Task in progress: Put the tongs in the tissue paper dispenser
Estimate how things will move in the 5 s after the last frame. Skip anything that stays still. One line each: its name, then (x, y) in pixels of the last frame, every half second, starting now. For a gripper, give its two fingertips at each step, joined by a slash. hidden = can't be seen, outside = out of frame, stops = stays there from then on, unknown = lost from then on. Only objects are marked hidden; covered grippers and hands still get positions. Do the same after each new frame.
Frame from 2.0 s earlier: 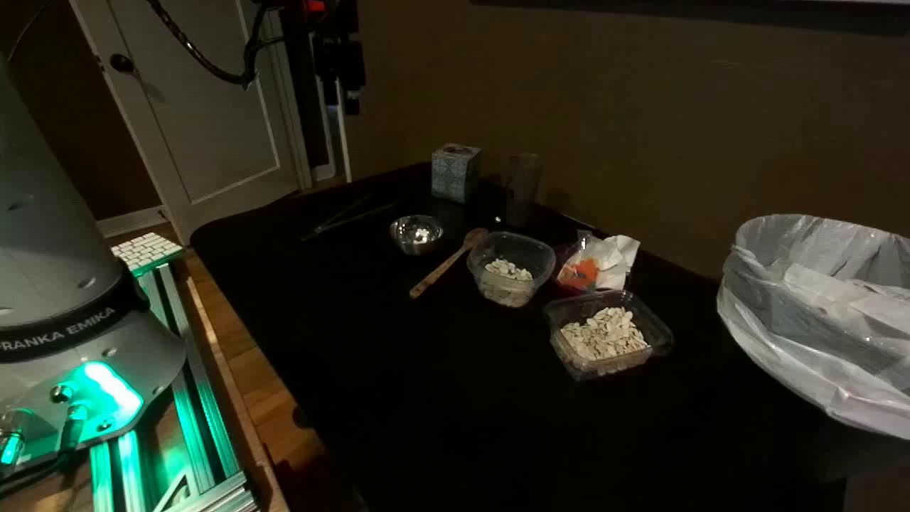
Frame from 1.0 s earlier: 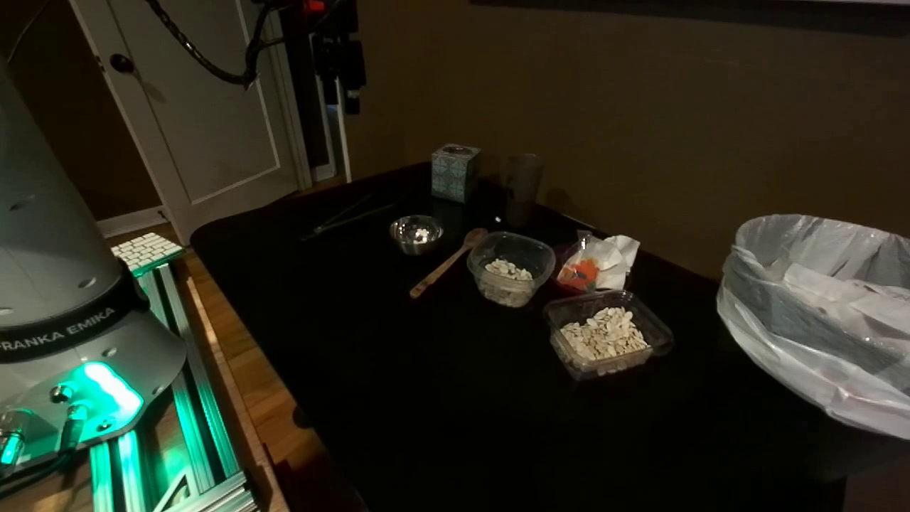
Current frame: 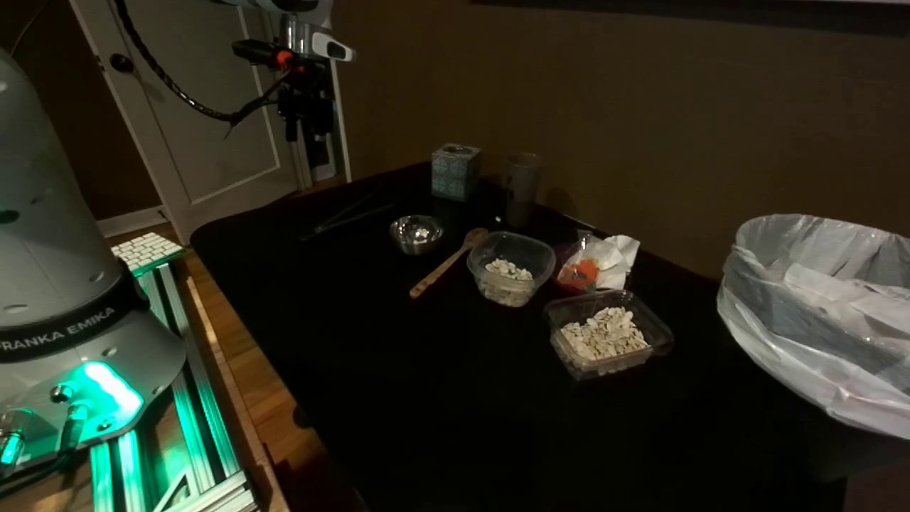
black tongs: (350, 215) (350, 215) (350, 215) (350, 215) (350, 215) (349, 215) (349, 215) (344, 205) (337, 189) (341, 154) (349, 141)
gripper: (319, 153)/(295, 142) (321, 189)/(297, 175) (332, 209)/(308, 196) (336, 209)/(313, 196) (357, 210)/(335, 198) (360, 219)/(337, 208) (362, 223)/(345, 215) (355, 218)/(346, 214) (340, 202)/(330, 200) (346, 158)/(335, 157) (361, 150)/(349, 150)

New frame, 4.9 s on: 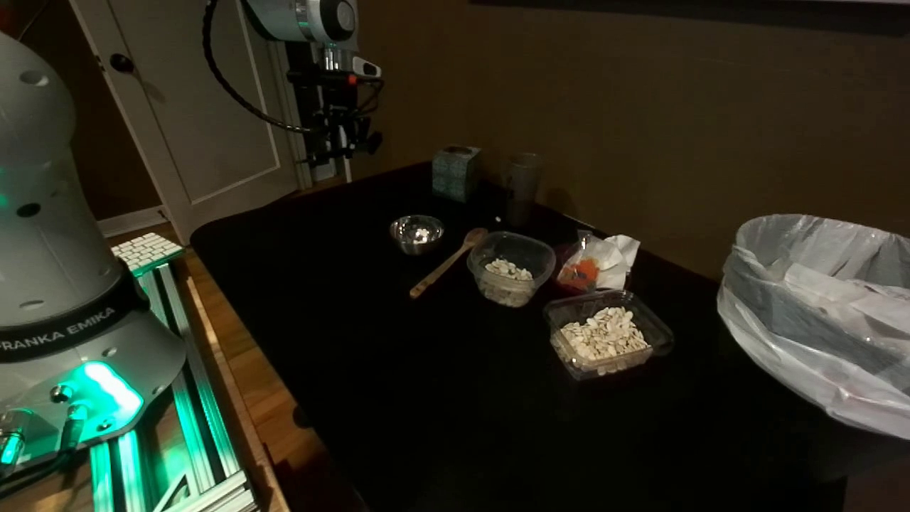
black tongs: (343, 149) (366, 118) (390, 87) (417, 73) (441, 76) (451, 93) (456, 97) (456, 98) (457, 100) stops
gripper: (351, 158)/(339, 157) (390, 103)/(377, 106) (412, 79)/(399, 84) (432, 70)/(421, 78) (457, 78)/(446, 86) (465, 94)/(456, 101) (469, 92)/(462, 98) stops

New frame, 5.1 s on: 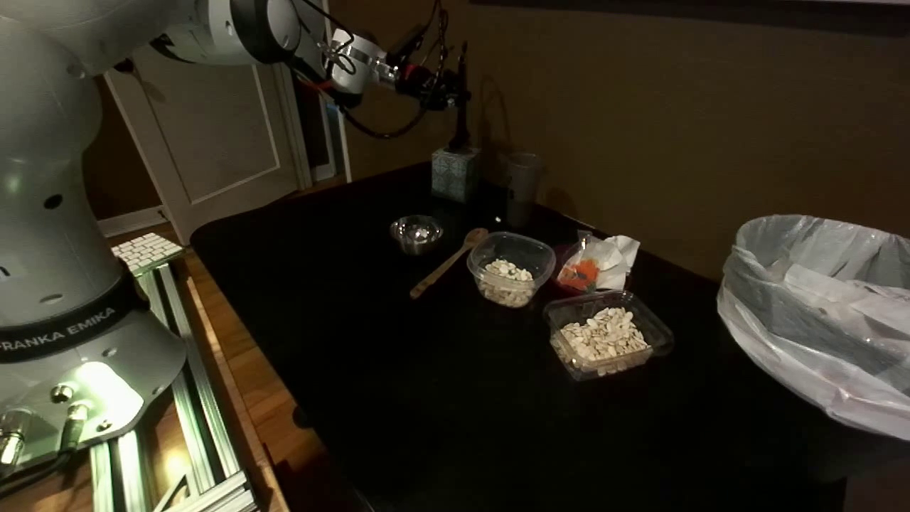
black tongs: (461, 105) (455, 108) (446, 97) (449, 102) (443, 87) (447, 76) (463, 101) (466, 120) (464, 125) stops
gripper: (472, 94)/(466, 102) (471, 111)/(465, 116) (454, 87)/(447, 88) (460, 94)/(453, 97) (457, 79)/(451, 82) (453, 48)/(448, 52) (473, 92)/(469, 98) (475, 106)/(471, 113) (471, 112)/(468, 119) (468, 114)/(465, 121) (464, 110)/(456, 125)

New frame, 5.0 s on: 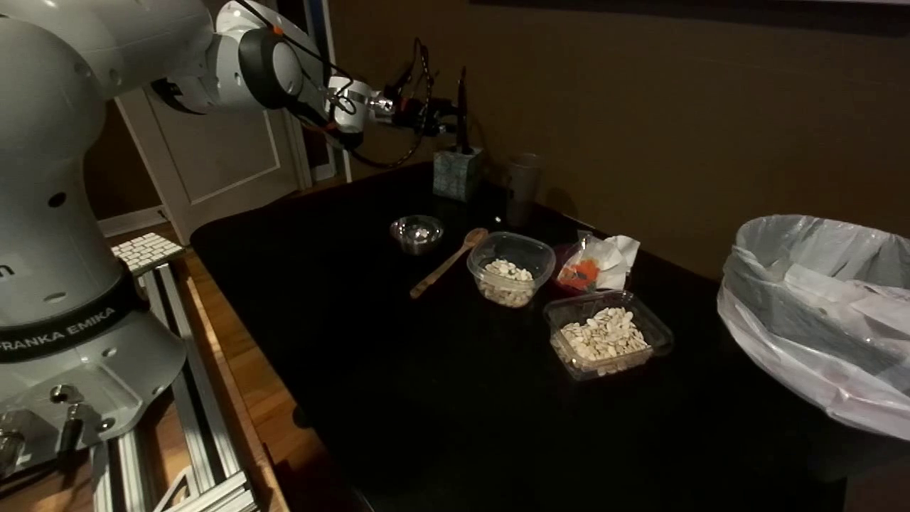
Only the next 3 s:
gripper: (464, 110)/(456, 125) (457, 107)/(450, 123) (440, 103)/(433, 117) (439, 79)/(434, 99) (426, 70)/(423, 95) (422, 73)/(416, 97) (406, 42)/(390, 62)

